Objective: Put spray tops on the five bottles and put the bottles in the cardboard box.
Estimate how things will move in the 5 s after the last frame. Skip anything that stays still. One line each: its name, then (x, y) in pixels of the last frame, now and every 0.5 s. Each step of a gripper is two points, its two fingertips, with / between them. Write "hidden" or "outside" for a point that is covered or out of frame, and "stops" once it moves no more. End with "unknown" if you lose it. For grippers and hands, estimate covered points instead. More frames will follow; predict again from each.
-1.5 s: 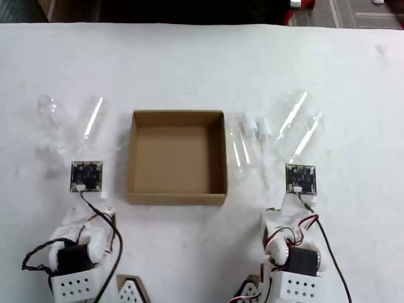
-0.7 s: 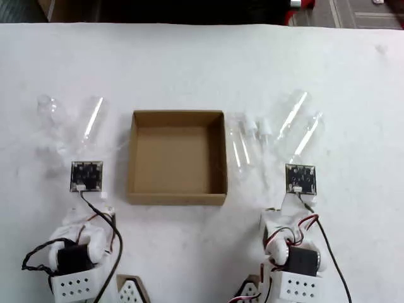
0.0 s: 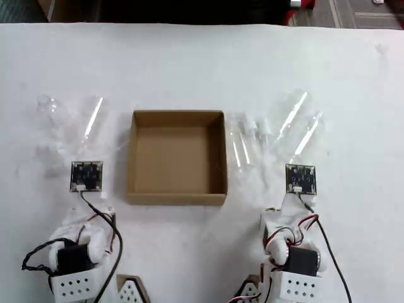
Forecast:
left gripper: (88, 203)/(94, 203) (88, 203)/(94, 203) (88, 203)/(94, 203) (88, 203)/(94, 203) (88, 203)/(94, 203) (88, 203)/(94, 203) (88, 203)/(94, 203) (88, 203)/(94, 203) (88, 203)/(94, 203) (89, 203)/(95, 203) (33, 174)/(40, 173)

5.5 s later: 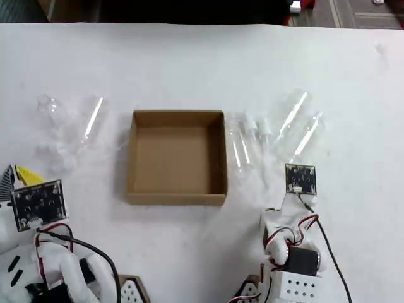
left gripper: (10, 165)/(16, 165) (2, 152)/(5, 152) (14, 107)/(24, 106) (24, 100)/(39, 97) (27, 98)/(54, 93) (29, 100)/(55, 95) (31, 101)/(55, 97) (33, 103)/(57, 99) (33, 105)/(61, 101) (34, 110)/(61, 107) (30, 111)/(56, 107)

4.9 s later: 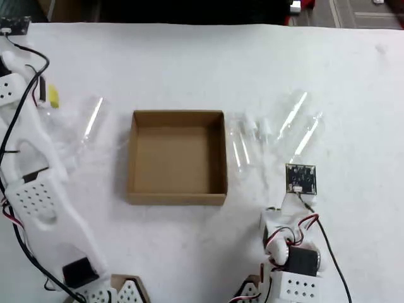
clear plastic bottle: (54, 117) (52, 119) (52, 119) (55, 116) (78, 108) (120, 114) (132, 117) (143, 121) (144, 123) (145, 125) (146, 126)
left gripper: (30, 110)/(56, 107) (27, 111)/(53, 107) (33, 110)/(52, 106) (40, 107)/(56, 104) (69, 99)/(87, 98) (109, 102)/(129, 106) (124, 103)/(141, 107) (138, 103)/(154, 108) (139, 104)/(155, 108) stops

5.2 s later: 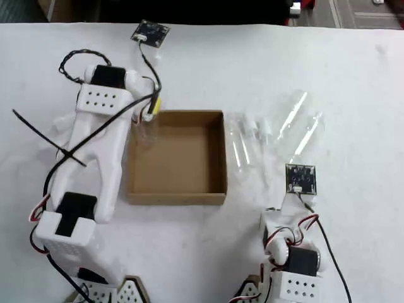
clear plastic bottle: hidden hidden hidden (90, 123) (90, 123) (90, 123) (93, 124) (97, 124) stops
left gripper: (141, 107)/(157, 112) (141, 107)/(157, 112) (136, 109)/(163, 119) (134, 101)/(162, 109) (95, 105)/(118, 116) (57, 108)/(73, 122) (50, 112)/(64, 127) (65, 116)/(80, 130) (68, 116)/(82, 130) (70, 116)/(84, 130) (71, 118)/(84, 130)

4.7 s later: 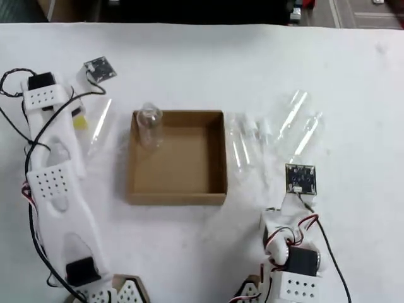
white spray top: hidden hidden hidden hidden hidden hidden hidden (58, 9) (51, 30) (42, 57) (60, 65)
left gripper: (71, 116)/(85, 129) (71, 119)/(84, 131) (71, 122)/(84, 133) (69, 125)/(81, 135) (67, 129)/(77, 137) (60, 97)/(75, 102) (53, 57)/(74, 58) (46, 17)/(72, 14) (36, 29)/(66, 27) (25, 54)/(59, 54) (43, 59)/(77, 61)

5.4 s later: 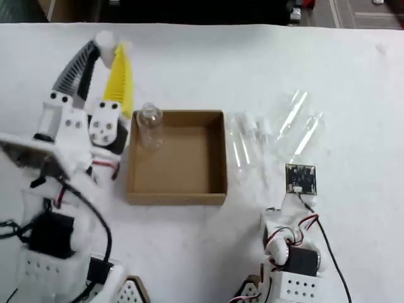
white spray top: (107, 49) (124, 43) (129, 53) (132, 62) (134, 71) (138, 86) (143, 99) (145, 103) stops
left gripper: (92, 40)/(121, 43) (115, 33)/(136, 35) (120, 44)/(140, 48) (123, 53)/(142, 56) (126, 62)/(144, 65) (131, 76)/(148, 80) (134, 84)/(151, 87) (134, 85)/(152, 87) (96, 84)/(115, 84) (65, 121)/(86, 120) (49, 149)/(71, 148)

